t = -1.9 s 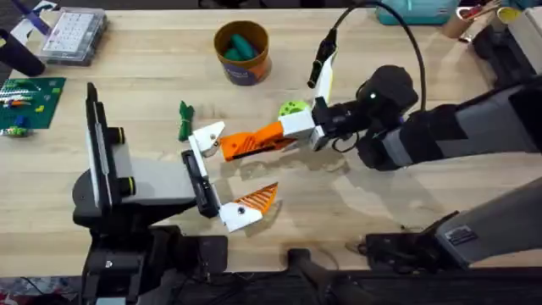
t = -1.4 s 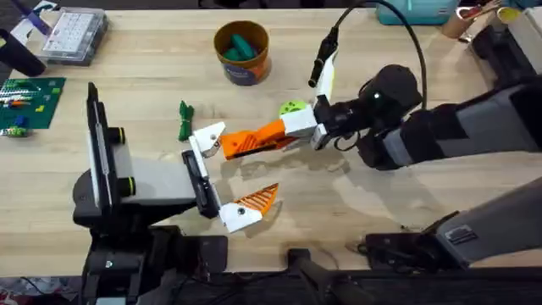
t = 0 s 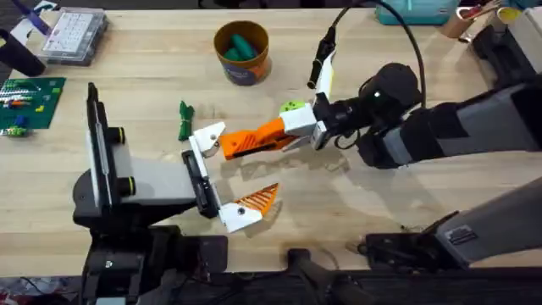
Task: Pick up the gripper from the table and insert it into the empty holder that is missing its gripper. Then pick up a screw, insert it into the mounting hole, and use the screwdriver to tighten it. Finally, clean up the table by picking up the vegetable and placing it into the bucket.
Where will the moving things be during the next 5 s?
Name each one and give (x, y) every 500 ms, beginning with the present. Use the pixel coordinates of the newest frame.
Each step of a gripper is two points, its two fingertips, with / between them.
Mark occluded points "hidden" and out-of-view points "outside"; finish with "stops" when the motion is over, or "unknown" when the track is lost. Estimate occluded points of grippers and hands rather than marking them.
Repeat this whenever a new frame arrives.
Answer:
orange ribbed gripper finger: (242, 144) (240, 143) (238, 141) (234, 141) (230, 139) (228, 136) (228, 136) (227, 136) (227, 136) (229, 138) (231, 141)
robot's right gripper: (258, 140)/(258, 140) (258, 140)/(258, 140) (253, 138)/(253, 138) (249, 141)/(249, 141) (243, 135)/(243, 135) (239, 133)/(239, 133) (236, 131)/(236, 131) (233, 131)/(233, 131) (233, 130)/(233, 130) (233, 130)/(233, 130) (224, 110)/(232, 128)

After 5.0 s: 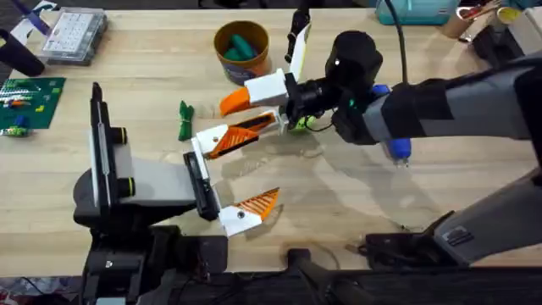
robot's right gripper: (224, 110)/(232, 128) (223, 108)/(231, 127) (233, 102)/(235, 119) (250, 123)/(253, 140) (248, 121)/(249, 139) (248, 129)/(250, 144) (248, 132)/(249, 141) (248, 137)/(248, 137) stops

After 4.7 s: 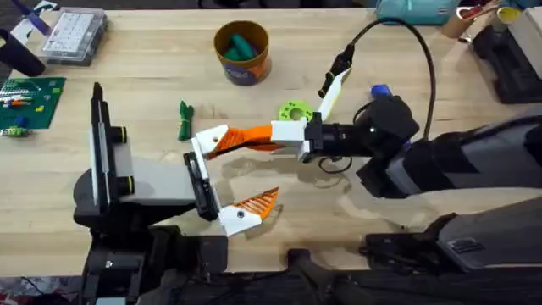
robot's right gripper: (247, 138)/(247, 138) (246, 137)/(246, 137) (241, 135)/(241, 135) (241, 135)/(241, 135) (236, 131)/(242, 146) (235, 131)/(242, 146) (241, 127)/(246, 143) (279, 85)/(277, 108) (268, 28)/(282, 50) (312, 47)/(342, 53) (341, 112)/(383, 100)

